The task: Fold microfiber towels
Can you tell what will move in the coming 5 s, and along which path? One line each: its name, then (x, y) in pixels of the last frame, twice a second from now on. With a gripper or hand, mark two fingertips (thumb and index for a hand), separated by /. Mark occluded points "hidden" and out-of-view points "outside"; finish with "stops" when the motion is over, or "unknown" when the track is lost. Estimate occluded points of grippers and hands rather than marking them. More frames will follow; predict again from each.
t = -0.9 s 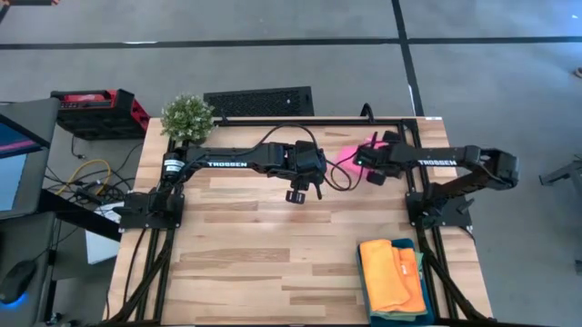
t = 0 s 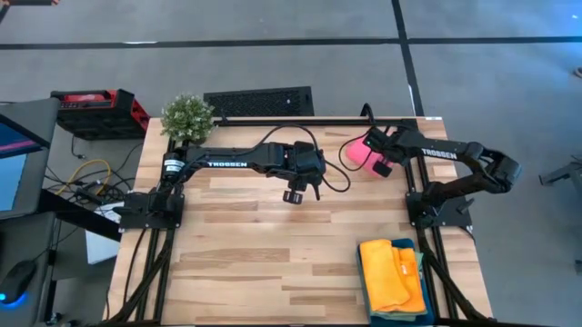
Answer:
pink microfiber towel: (368, 157) (370, 156) (371, 155) (373, 154) (374, 155) (375, 161) (375, 184) (381, 220) (390, 257) (389, 278) (390, 279)
robot's left gripper: (308, 172)/(306, 180) (305, 173)/(302, 181) (300, 174)/(299, 182) (300, 175)/(298, 183) (300, 176)/(298, 184) (300, 178)/(298, 187) (298, 187)/(296, 195) (298, 198)/(298, 208) (305, 224)/(304, 234) (305, 231)/(305, 242) (305, 232)/(305, 242)
robot's right gripper: (392, 151)/(393, 150) (391, 148)/(398, 140) (377, 164)/(383, 152) (371, 173)/(376, 162) (374, 175)/(379, 164) (376, 174)/(377, 174) (382, 197)/(383, 196) (396, 224)/(396, 223) (407, 274)/(407, 274) (408, 301)/(407, 299) (413, 308)/(409, 297)

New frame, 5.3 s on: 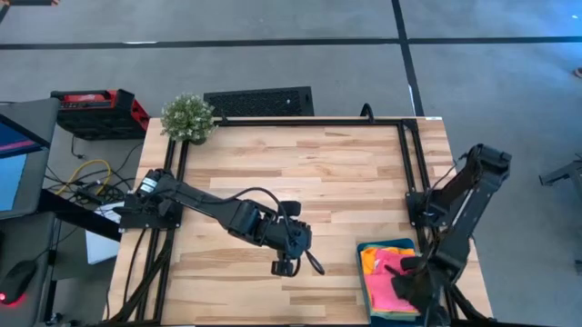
human hand: outside outside outside outside outside outside outside outside outside (29, 287)/(1, 283) (32, 278)/(15, 269)
robot's left gripper: (304, 237)/(303, 247) (286, 228)/(286, 233) (257, 208)/(257, 208) (225, 191)/(225, 191) (217, 190)/(217, 190) (222, 201)/(222, 201) stops
robot's right gripper: (421, 313)/(415, 298) (398, 271)/(394, 262) (392, 226)/(391, 224) (386, 208)/(386, 207) (375, 220)/(375, 219) (369, 227)/(369, 227) (368, 232)/(368, 231) stops

